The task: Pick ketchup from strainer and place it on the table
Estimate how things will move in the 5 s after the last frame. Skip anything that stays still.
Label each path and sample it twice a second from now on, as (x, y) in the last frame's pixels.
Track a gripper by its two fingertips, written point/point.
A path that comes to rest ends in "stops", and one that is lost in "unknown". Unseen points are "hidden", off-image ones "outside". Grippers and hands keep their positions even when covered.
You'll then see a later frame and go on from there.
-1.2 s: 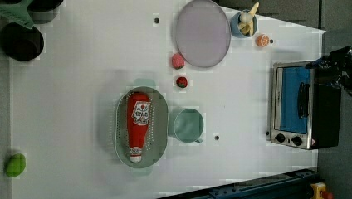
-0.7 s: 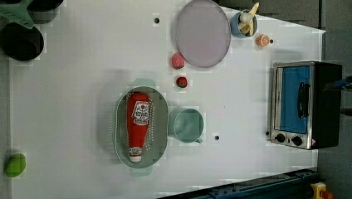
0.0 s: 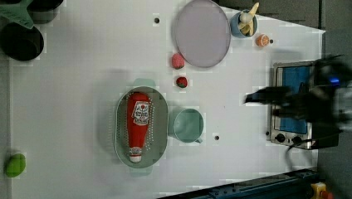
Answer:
red ketchup bottle: (138, 123) (138, 123) (138, 123) (138, 123) (138, 123) (137, 124) (142, 127) (166, 122) (218, 95) (274, 79) (286, 88)
black robot gripper: (245, 99)/(273, 113) (172, 128)/(200, 131) (137, 129)/(162, 131) (134, 123)/(158, 124) (131, 117)/(153, 118) (125, 116)/(146, 118) (130, 118)/(149, 120) (154, 111)/(172, 114) (207, 84)/(225, 86) (267, 66)/(282, 70) (281, 75)/(295, 80)

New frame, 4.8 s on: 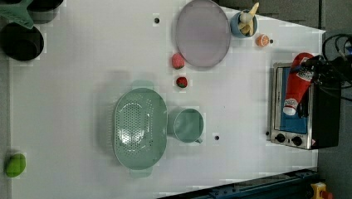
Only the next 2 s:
red ketchup bottle: (298, 82) (268, 97) (242, 106) (230, 105) (226, 103)
black robot gripper: (294, 68)/(307, 74) (262, 86)/(276, 90) (235, 96)/(249, 98) (233, 91)/(249, 94) (235, 87)/(253, 91)

